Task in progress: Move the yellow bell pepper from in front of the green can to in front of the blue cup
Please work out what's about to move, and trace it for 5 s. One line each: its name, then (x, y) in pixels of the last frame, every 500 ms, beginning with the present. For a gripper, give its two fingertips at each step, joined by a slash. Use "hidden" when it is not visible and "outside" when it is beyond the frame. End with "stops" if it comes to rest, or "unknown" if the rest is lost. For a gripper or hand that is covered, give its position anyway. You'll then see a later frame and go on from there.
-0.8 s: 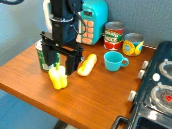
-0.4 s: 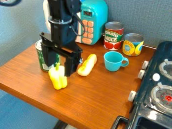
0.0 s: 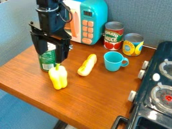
yellow bell pepper: (58, 77) (58, 77) (58, 77) (58, 77) (58, 76) (57, 76) (84, 69) (109, 78) (114, 86) stops
black robot gripper: (40, 55)/(59, 63) (42, 58)/(60, 66) (44, 62)/(61, 69) (45, 65)/(61, 72) (50, 67)/(58, 70) (53, 67)/(56, 68) (81, 59)/(84, 61) (107, 69)/(110, 71) (112, 77)/(115, 79) (107, 74)/(116, 81) (96, 63)/(111, 74)

